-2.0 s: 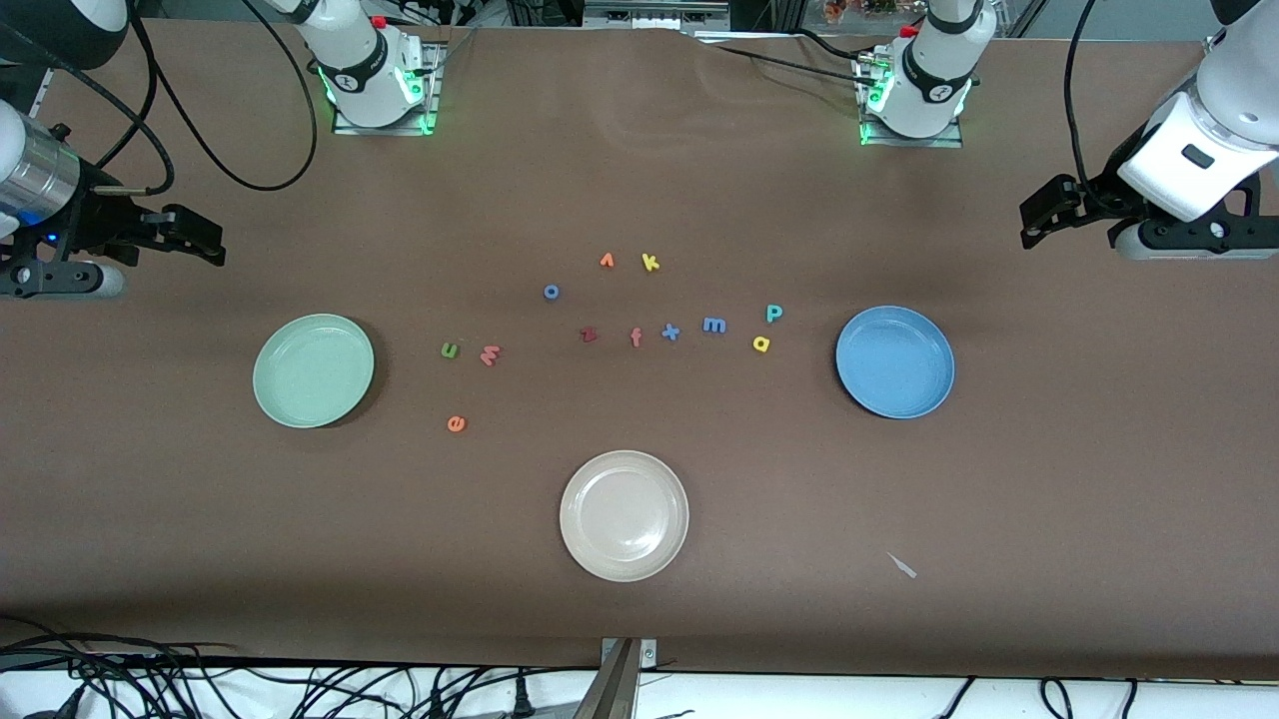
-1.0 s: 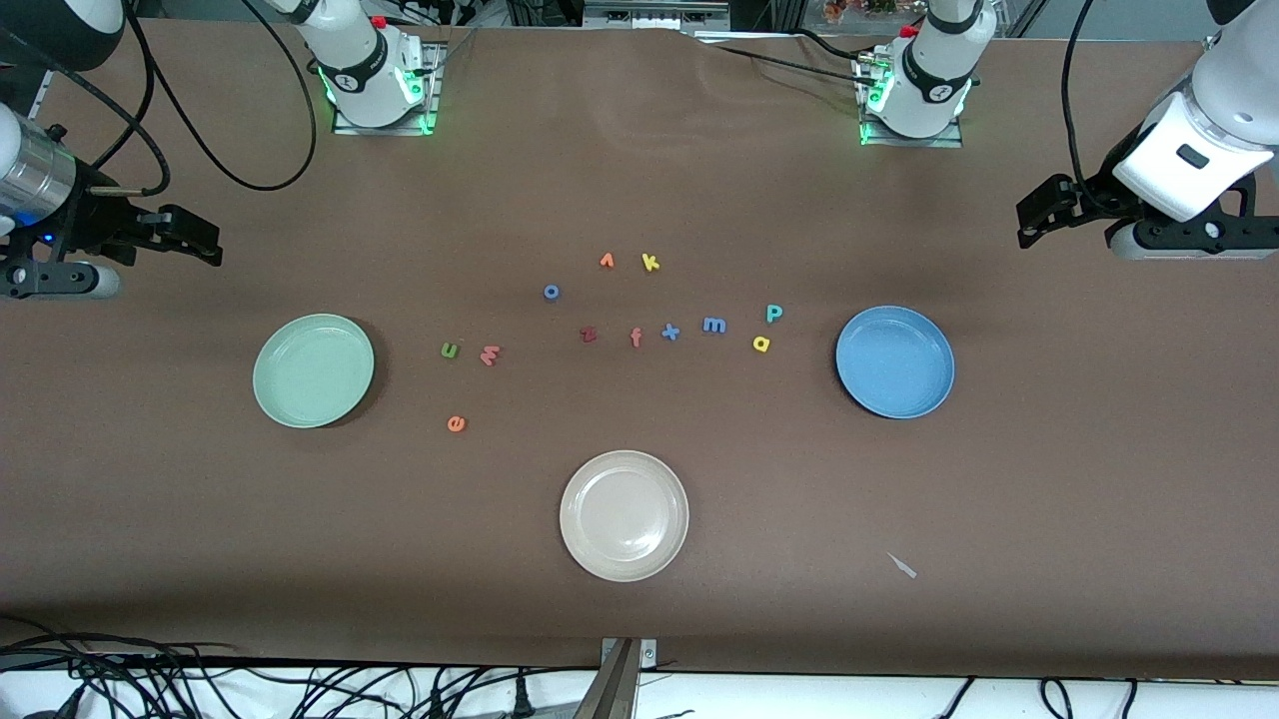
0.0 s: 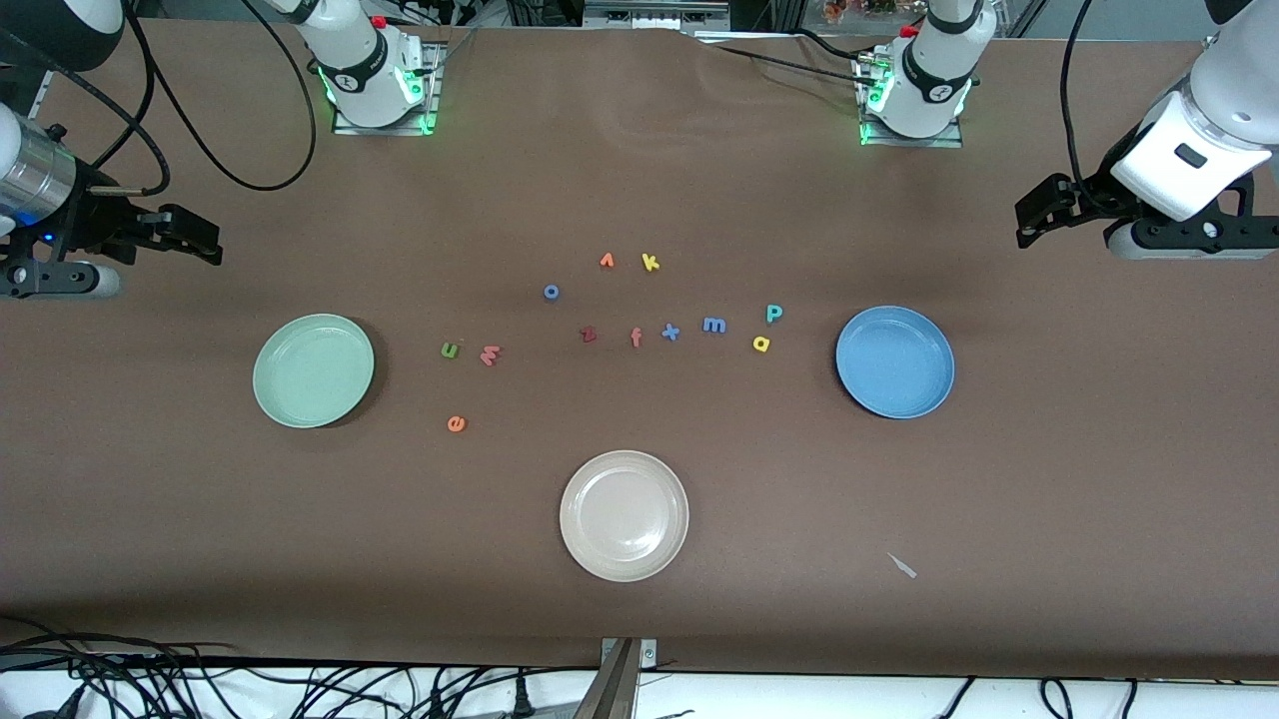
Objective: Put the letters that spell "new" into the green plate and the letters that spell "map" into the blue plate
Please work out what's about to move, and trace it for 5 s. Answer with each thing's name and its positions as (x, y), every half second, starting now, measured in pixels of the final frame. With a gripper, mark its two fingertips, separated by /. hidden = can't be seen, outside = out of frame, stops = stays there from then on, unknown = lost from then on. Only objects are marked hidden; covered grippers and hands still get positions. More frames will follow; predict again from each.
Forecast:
robot's right gripper: (138, 257)/(216, 257) (138, 257)/(216, 257) (138, 257)/(216, 257) (138, 257)/(216, 257) (138, 257)/(217, 257) (138, 257)/(217, 257) (139, 257)/(217, 257) (139, 256)/(217, 256) (146, 254)/(223, 254) (185, 265)/(261, 261) (258, 300)/(330, 295)

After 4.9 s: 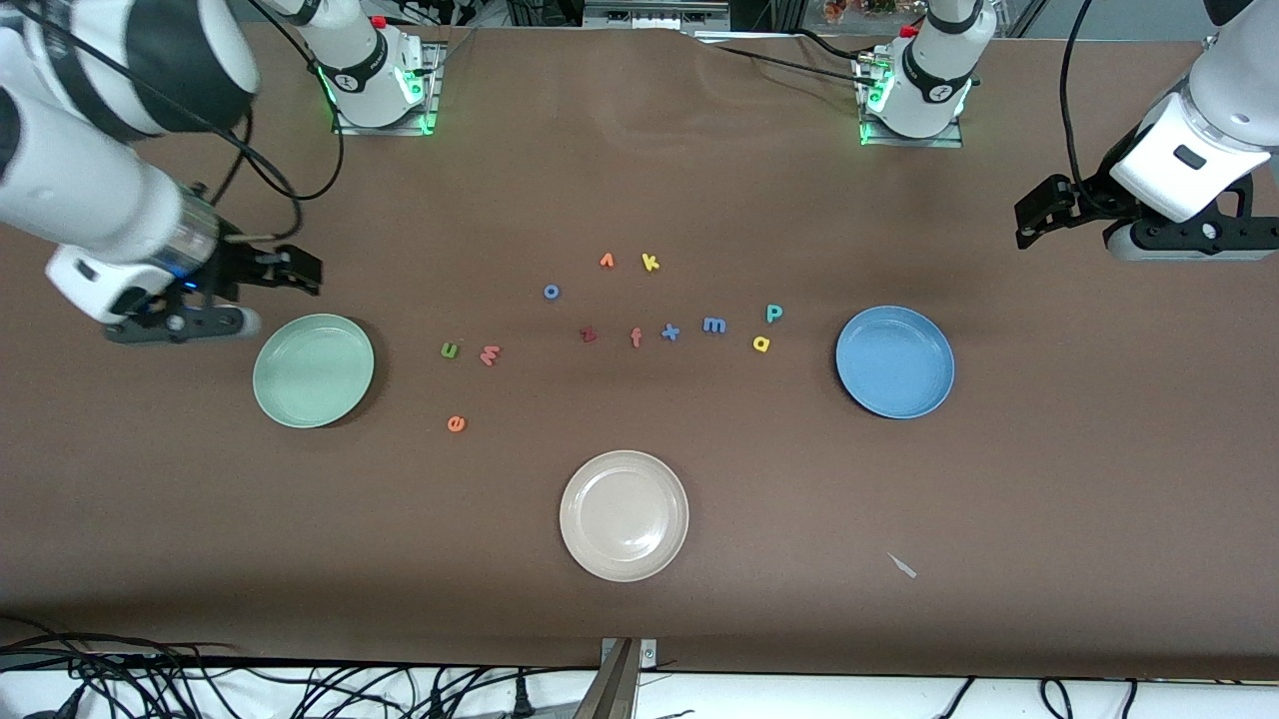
red letter w: (490, 355) (490, 355) (490, 355) (490, 355) (490, 355) (490, 355) (490, 355) (488, 355) (479, 357) (437, 360) (367, 357)
robot's left gripper: (1021, 241)/(1101, 241) (1021, 241)/(1101, 241) (1021, 241)/(1101, 241) (991, 225)/(1068, 227) (878, 294)/(944, 304) (795, 335)/(852, 349) (759, 337)/(810, 352) (732, 330)/(782, 340) (740, 335)/(777, 342) (751, 339)/(766, 341) (792, 346)/(808, 348)
robot's right gripper: (235, 293)/(309, 288) (366, 334)/(431, 339) (439, 332)/(494, 347) (450, 337)/(501, 356) (463, 340)/(510, 358) (468, 336)/(510, 352) (472, 341)/(505, 354) (478, 345)/(499, 354) (482, 349)/(495, 354) (437, 350)/(452, 355) (339, 344)/(355, 346)

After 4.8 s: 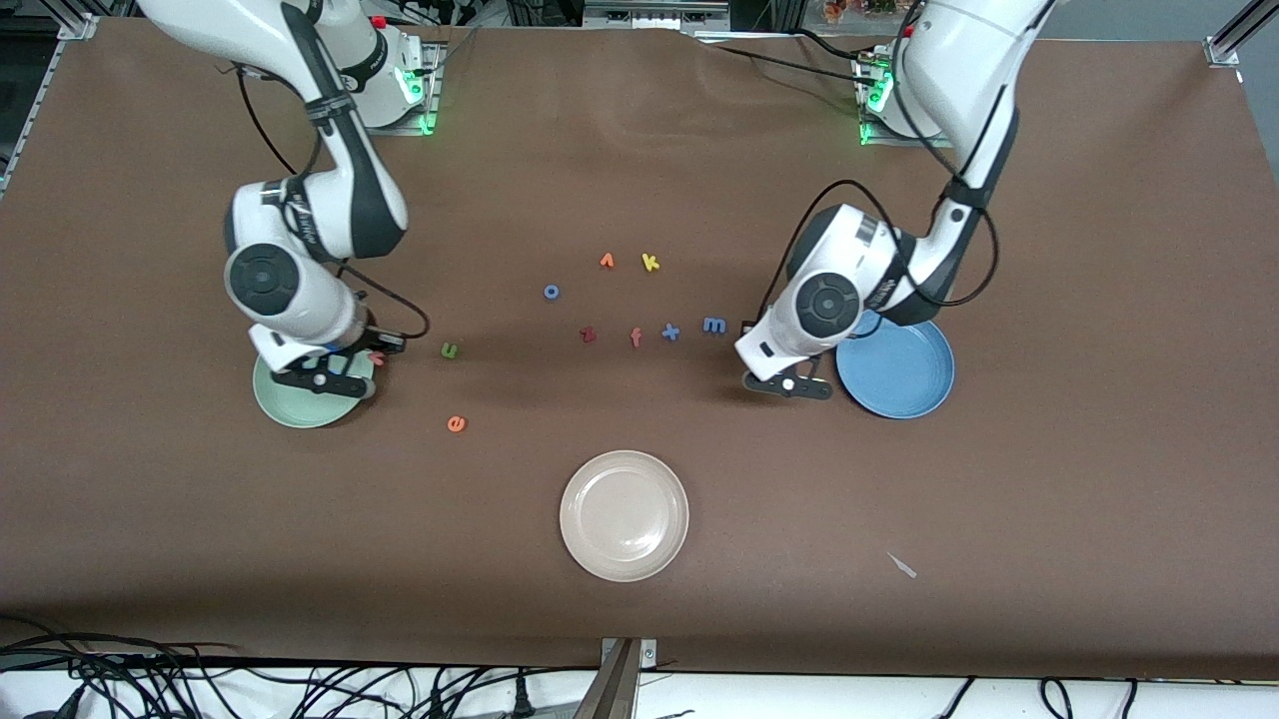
red letter w: (374, 357) (353, 357) (333, 357) (320, 357) hidden (320, 357) (320, 357) (320, 357) hidden hidden hidden
robot's left gripper: (767, 341)/(783, 344) (846, 358)/(862, 362) (855, 356)/(887, 367) (793, 344)/(843, 364) (741, 337)/(793, 328) (694, 347)/(726, 308) (696, 340)/(716, 301) (701, 341)/(714, 308) (704, 335)/(709, 322) (738, 339)/(746, 326) (810, 342)/(823, 333)
robot's right gripper: (369, 345)/(385, 348) (304, 347)/(320, 348) (300, 346)/(329, 346) (343, 338)/(393, 346) (388, 339)/(436, 353) (421, 346)/(466, 360) (437, 349)/(465, 358) (444, 353)/(457, 357) (416, 360)/(430, 364) (328, 370)/(343, 370) (305, 370)/(332, 368)

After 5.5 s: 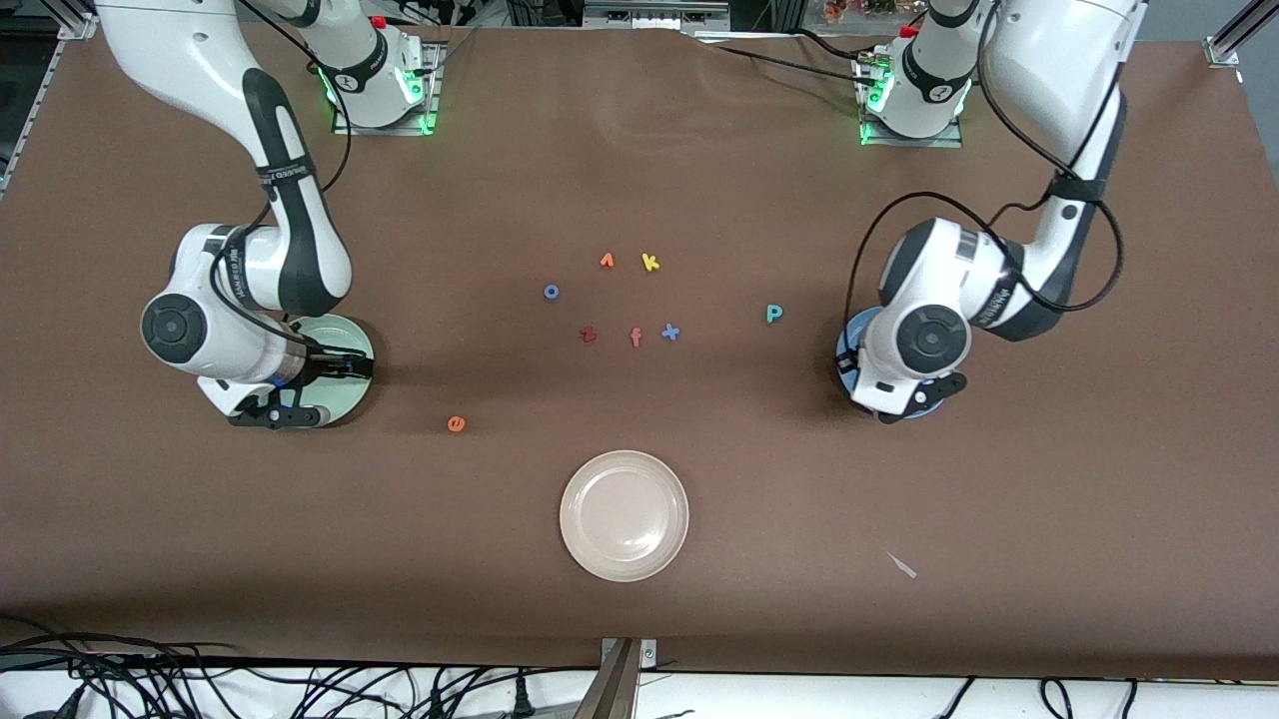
orange letter e: (456, 423) (456, 423) hidden hidden hidden hidden hidden hidden hidden hidden (322, 385)
teal letter p: (773, 312) (773, 312) (773, 312) hidden hidden hidden hidden hidden hidden hidden (919, 347)
robot's left gripper: (861, 349)/(875, 342) (896, 353)/(915, 348) (846, 334)/(897, 322) (772, 296)/(825, 292) (756, 301)/(802, 305) (756, 303)/(791, 309) (768, 306)/(782, 308) (802, 301)/(818, 303) (901, 328)/(920, 333) (896, 328)/(953, 343) (977, 312)/(1055, 325)
robot's right gripper: (314, 372)/(367, 373) (378, 388)/(428, 400) (409, 408)/(456, 425) (430, 411)/(476, 429) (435, 413)/(473, 427) (447, 419)/(463, 426) (449, 422)/(463, 427) (419, 407)/(435, 411) (349, 380)/(365, 383) (323, 365)/(339, 364) (294, 362)/(341, 360)

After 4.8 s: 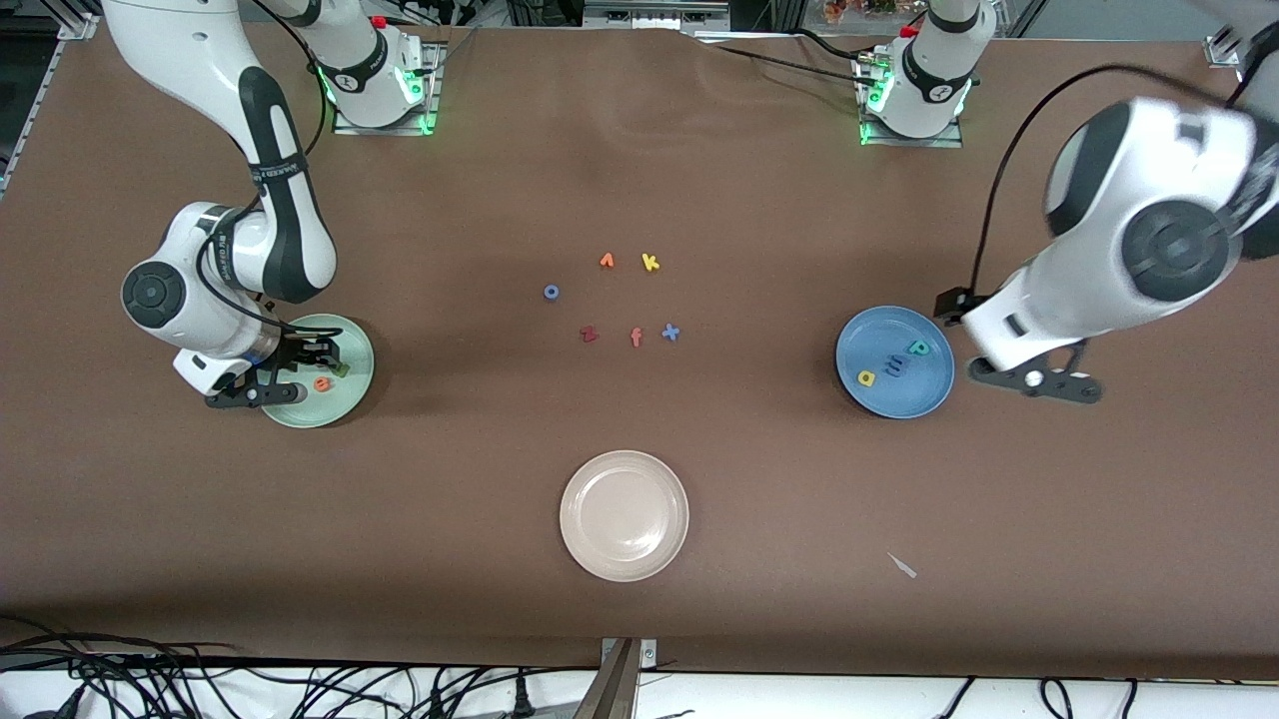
robot's left gripper: (952, 317)/(1024, 331) (1018, 284)/(1102, 294) (1006, 241)/(1085, 249) (1021, 239)/(1100, 245) (1031, 240)/(1110, 245) stops
robot's right gripper: (297, 366)/(332, 363) (306, 355)/(362, 355) (316, 326)/(376, 325) (256, 304)/(325, 297) (142, 231)/(220, 228) (128, 226)/(205, 225) (128, 235)/(204, 233) (131, 243)/(207, 242) stops

